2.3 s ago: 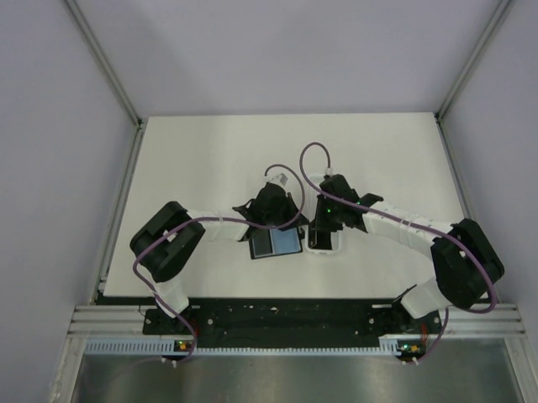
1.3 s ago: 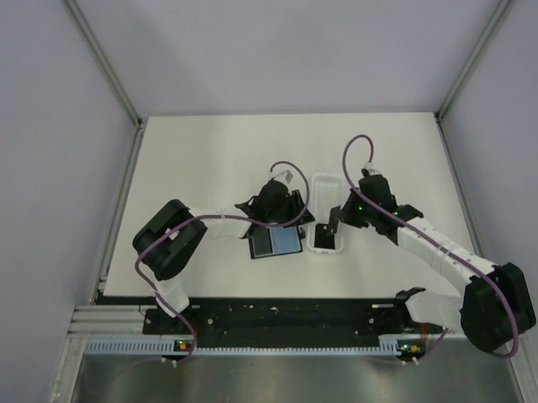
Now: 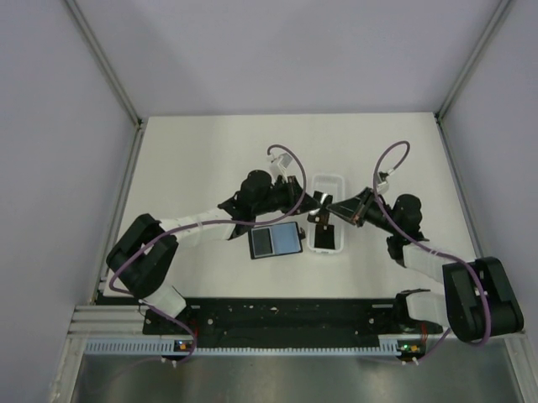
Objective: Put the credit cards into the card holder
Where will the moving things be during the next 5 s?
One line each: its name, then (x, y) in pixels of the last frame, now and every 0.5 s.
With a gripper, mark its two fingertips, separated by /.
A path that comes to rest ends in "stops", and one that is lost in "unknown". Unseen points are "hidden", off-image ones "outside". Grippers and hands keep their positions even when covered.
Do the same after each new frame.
black credit card: (324, 210) (324, 209) (324, 210) (324, 209) (324, 209) (324, 208) (324, 208) (324, 209) (330, 214) (334, 218) (327, 230)
robot's right gripper: (327, 206)/(327, 206) (327, 205)/(328, 206) (328, 206)/(328, 206) (329, 207)/(330, 207) (329, 205)/(330, 206) (329, 205)/(329, 205) (329, 206)/(329, 206) (328, 207)/(328, 207) (335, 213)/(335, 213) (340, 219)/(340, 219) (339, 217)/(349, 222)

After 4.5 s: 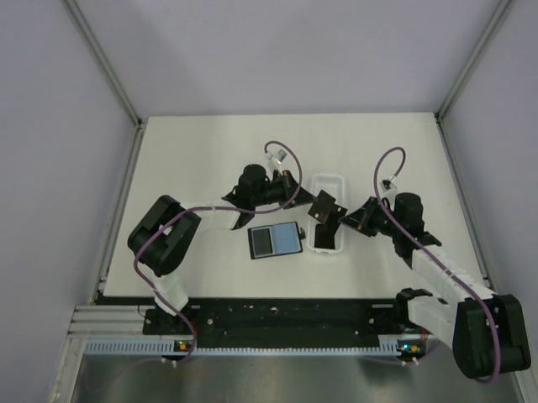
black credit card: (322, 207) (319, 208) (322, 210) (327, 210) (329, 209) (329, 209) (320, 213) (312, 217) (315, 227) (311, 226) (318, 230)
black credit card: (334, 218) (327, 230) (324, 235) (324, 235) (324, 235) (324, 235) (324, 235) (324, 235) (324, 235) (324, 235) (335, 234)
black credit card: (324, 236) (324, 236) (324, 236) (324, 236) (324, 236) (324, 236) (324, 236) (324, 236) (324, 236) (324, 236) (335, 235)
robot's left gripper: (317, 198)/(317, 198) (312, 204)/(312, 204) (316, 203)/(316, 203) (321, 202)/(321, 202) (324, 201)/(324, 201) (325, 201)/(325, 201) (303, 206)/(312, 203) (265, 226)/(276, 224) (263, 231)/(273, 230) stops
robot's right gripper: (340, 219)/(340, 219) (339, 218)/(349, 222) (332, 211)/(337, 216) (334, 208)/(335, 210) (333, 207)/(334, 209) (333, 208)/(333, 208) (336, 204)/(336, 204) (310, 217)/(310, 217) (315, 230)/(316, 230) (311, 225)/(311, 225) (321, 228)/(321, 228)

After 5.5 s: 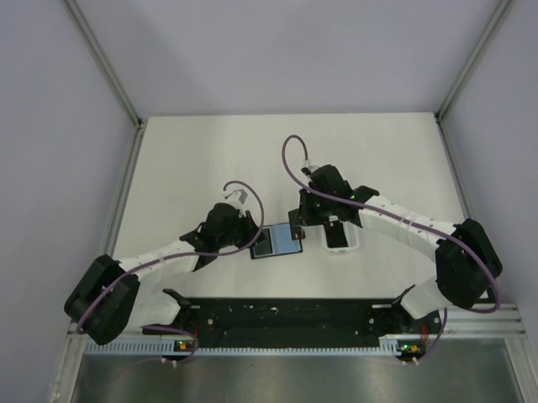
black credit card: (296, 224) (301, 228) (302, 228) (303, 230) (305, 232) (305, 233) (306, 230) (291, 227) (289, 234) (290, 241) (288, 241)
robot's left gripper: (266, 237)/(266, 237) (270, 238)/(270, 238) (283, 234)/(283, 234) (289, 238)/(289, 238) (290, 239)/(290, 239) (283, 243)/(283, 243) (274, 247)/(274, 247) (271, 249)/(271, 249) (269, 249)/(269, 249) (265, 248)/(265, 248) (242, 238)/(242, 238)
robot's right gripper: (295, 224)/(295, 224) (298, 234)/(299, 234) (301, 234)/(301, 234) (302, 232)/(303, 232) (306, 233)/(307, 233) (308, 233)/(308, 233) (308, 232)/(308, 232) (290, 226)/(290, 225) (286, 234)/(286, 234) (288, 240)/(288, 240) (287, 240)/(287, 240)

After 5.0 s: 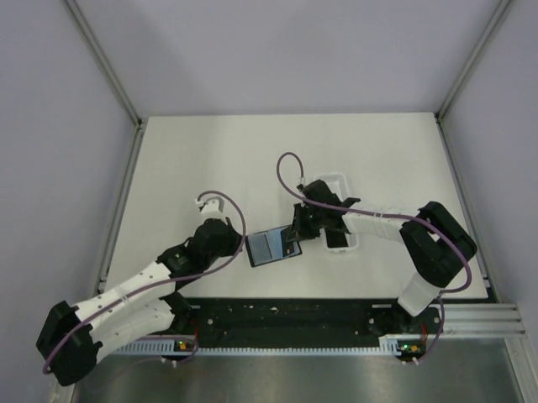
black card holder with blue sleeves: (273, 246) (275, 246) (277, 245) (287, 247) stops
black credit card: (288, 241) (289, 241) (296, 241) (309, 242) (294, 237) (290, 240) (290, 242) stops
robot's left gripper: (242, 238)/(242, 238) (257, 237)/(257, 237) (261, 249)/(261, 249) stops
robot's right gripper: (287, 240)/(287, 240) (289, 240)/(289, 240) (296, 239)/(297, 239) (308, 240)/(308, 240) (293, 235)/(293, 235) (288, 240)/(288, 240) stops

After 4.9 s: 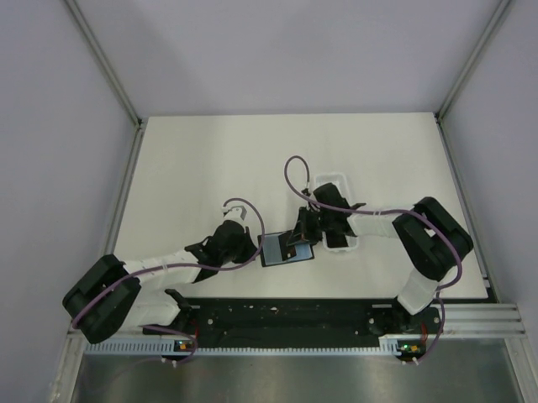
robot's left gripper: (258, 251)/(258, 251) (258, 251)/(258, 251) (258, 250)/(258, 250) (258, 250)/(258, 250) (259, 251)/(259, 251) (260, 251)/(260, 251) (265, 249)/(265, 249) (267, 249)/(267, 249) (267, 249)/(267, 249) (257, 248)/(257, 248) (249, 242)/(251, 242)
robot's right gripper: (288, 243)/(288, 243) (286, 244)/(286, 244) (284, 245)/(284, 245) (280, 245)/(281, 246) (285, 242)/(294, 243) (303, 242)/(303, 242) (300, 241)/(300, 241) (295, 242)/(295, 242) (290, 244)/(290, 244) (304, 224)/(304, 224) (331, 216)/(336, 216)

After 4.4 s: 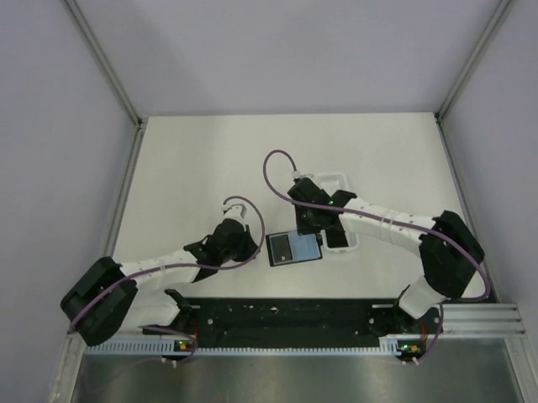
black card holder with blue sleeves: (294, 247) (294, 247) (294, 247) (294, 247) (293, 247) (289, 248) (289, 248) (289, 248) (288, 248) (283, 249) (279, 251)
clear plastic tray: (336, 212) (336, 212) (336, 212) (336, 212) (335, 213) (330, 213) (330, 213) (330, 213) (329, 213) (325, 213) (319, 213)
black credit card: (281, 249) (281, 249) (281, 249) (281, 249) (280, 249) (276, 249) (276, 249) (276, 249) (274, 250) (270, 251) (266, 252)
black credit card: (335, 234) (335, 234) (335, 234) (335, 234) (332, 234) (328, 236) (328, 236) (328, 236) (326, 236) (322, 235) (318, 234)
black credit card: (335, 235) (335, 235) (335, 235) (335, 235) (333, 235) (328, 236) (328, 236) (328, 236) (326, 236) (322, 235) (318, 235)
robot's left gripper: (258, 249)/(258, 249) (249, 242)/(251, 242) (262, 223)/(264, 223) (282, 217)/(284, 217) (294, 223)/(295, 223) (298, 231)/(299, 231) (299, 232)/(299, 232) stops
robot's right gripper: (301, 230)/(301, 230) (331, 214)/(336, 214) (335, 224)/(341, 225) (337, 228)/(345, 229) (333, 227)/(340, 229) (329, 229)/(336, 231) (327, 227)/(333, 228) (332, 228)/(338, 229) (330, 229)/(336, 231) (323, 227)/(329, 229) (320, 226)/(325, 227)

